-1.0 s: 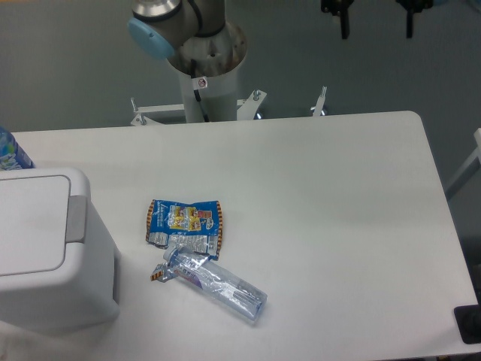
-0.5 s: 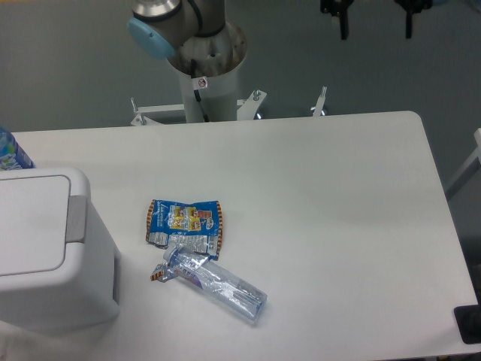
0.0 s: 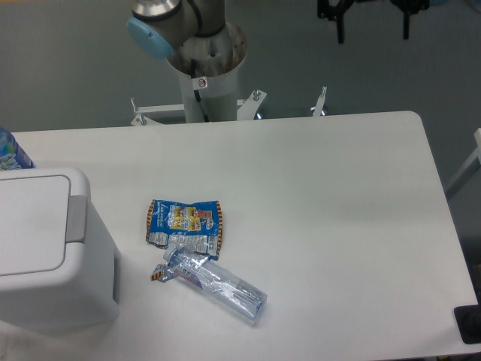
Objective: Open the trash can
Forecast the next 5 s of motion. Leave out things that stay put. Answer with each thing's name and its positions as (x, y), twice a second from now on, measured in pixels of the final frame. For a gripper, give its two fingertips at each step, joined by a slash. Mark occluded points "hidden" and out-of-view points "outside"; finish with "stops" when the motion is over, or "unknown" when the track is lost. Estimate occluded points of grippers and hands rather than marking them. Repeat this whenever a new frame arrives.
gripper: (406, 35)/(346, 41) (370, 57)/(312, 60) (306, 92)/(247, 93) (260, 134)/(199, 138) (224, 185)/(163, 188) (181, 212)/(120, 216) (156, 216)/(94, 218) (147, 218)/(86, 220) (141, 218)/(80, 220) stops

